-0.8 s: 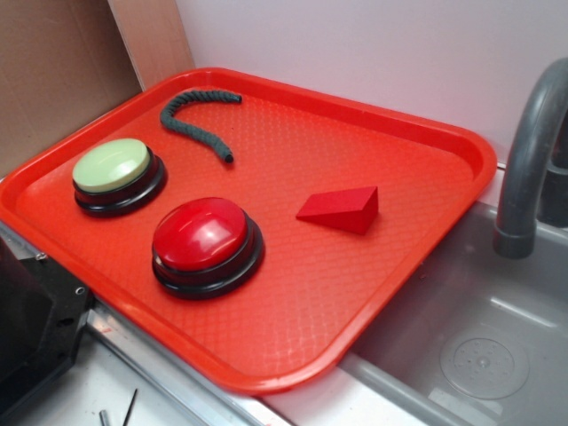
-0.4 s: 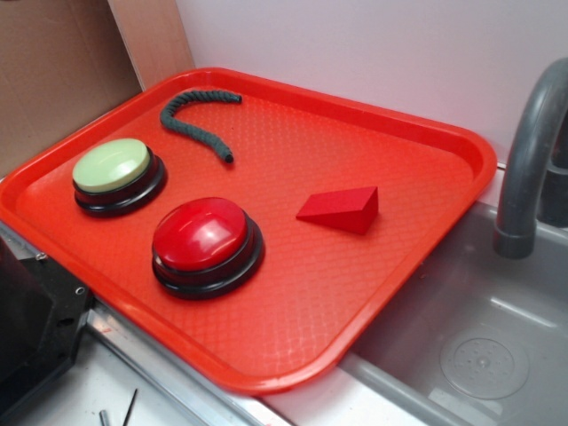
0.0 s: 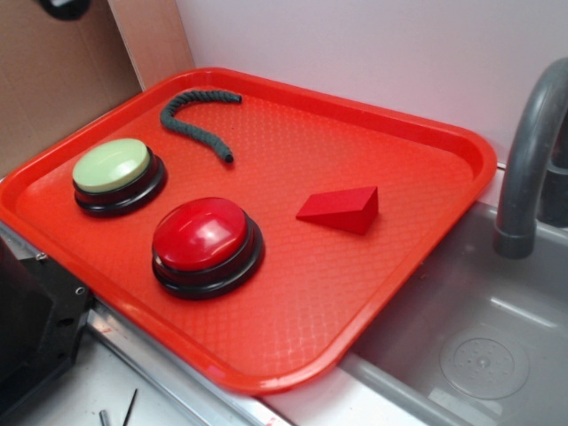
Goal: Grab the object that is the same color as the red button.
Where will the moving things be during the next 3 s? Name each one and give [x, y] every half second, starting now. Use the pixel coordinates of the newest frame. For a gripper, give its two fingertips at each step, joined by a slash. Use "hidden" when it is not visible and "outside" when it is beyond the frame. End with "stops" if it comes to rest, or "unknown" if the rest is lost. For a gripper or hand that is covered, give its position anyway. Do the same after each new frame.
red wedge block: [344, 209] [344, 209] [344, 209] [345, 208] [347, 203] [338, 198] [305, 151]
robot's right gripper: outside/[93, 11] [202, 19]/[205, 55] [307, 80]/[291, 123] [362, 161]/[339, 204] [374, 190]/[352, 234] [373, 195]/[356, 228] [327, 145]/[329, 172]

